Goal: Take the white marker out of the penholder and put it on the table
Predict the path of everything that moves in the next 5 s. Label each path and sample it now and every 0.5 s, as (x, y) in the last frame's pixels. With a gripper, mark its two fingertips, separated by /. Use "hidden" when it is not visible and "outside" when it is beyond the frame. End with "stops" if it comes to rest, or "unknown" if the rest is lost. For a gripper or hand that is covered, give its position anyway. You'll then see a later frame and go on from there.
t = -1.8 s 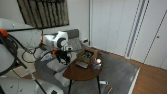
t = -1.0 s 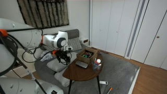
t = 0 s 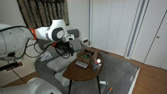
gripper: (72, 55)/(67, 53) (73, 55)/(67, 53) (76, 54)/(70, 51) (90, 51)/(83, 48) (94, 52)/(87, 49) (97, 56)/(88, 54) (98, 58)/(90, 55) (105, 66)/(95, 64) (108, 67)/(98, 64) (108, 66)/(98, 65) (105, 66)/(96, 64)

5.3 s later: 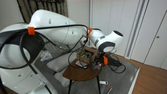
white marker: (98, 67) (98, 67) (98, 67) (98, 67) (98, 67) (98, 67) (98, 67) (97, 67) (94, 66) (95, 67) (96, 67)
white ball: (98, 63) (98, 63) (98, 63) (97, 63) (98, 62) (99, 62) (99, 62) (97, 61) (91, 61) (92, 62) (93, 62)
gripper: (103, 66)/(96, 65) (103, 66)/(97, 64) (103, 66)/(97, 64) (104, 66)/(99, 64) (104, 65)/(98, 63) (108, 66)/(99, 64) (107, 67)/(99, 65) (101, 65)/(96, 64) (98, 64)/(94, 63) (100, 66)/(94, 64) (100, 67)/(96, 65)

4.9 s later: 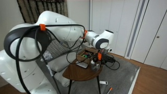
white marker: (96, 67) (96, 67) (96, 67) (97, 66) (97, 65) (96, 59) (90, 50) (82, 54) (82, 57) (80, 60) (79, 62)
white ball: (93, 62) (93, 62) (93, 62) (93, 62) (94, 67) stops
gripper: (100, 67)/(95, 65) (100, 66)/(96, 65) (100, 66)/(97, 65) (99, 66)/(98, 65) (100, 64)/(98, 64) (99, 57)/(97, 57) (93, 48)/(91, 48) (85, 51)/(83, 51) (86, 57)/(85, 56) (84, 58)/(83, 58) (82, 61)/(80, 61)

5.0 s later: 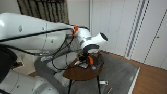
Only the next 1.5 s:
white marker: (79, 62) (80, 64) (81, 70) (80, 70)
gripper: (82, 61)/(80, 61) (81, 61)/(79, 61) (84, 61)/(78, 61) (87, 57)/(79, 58)

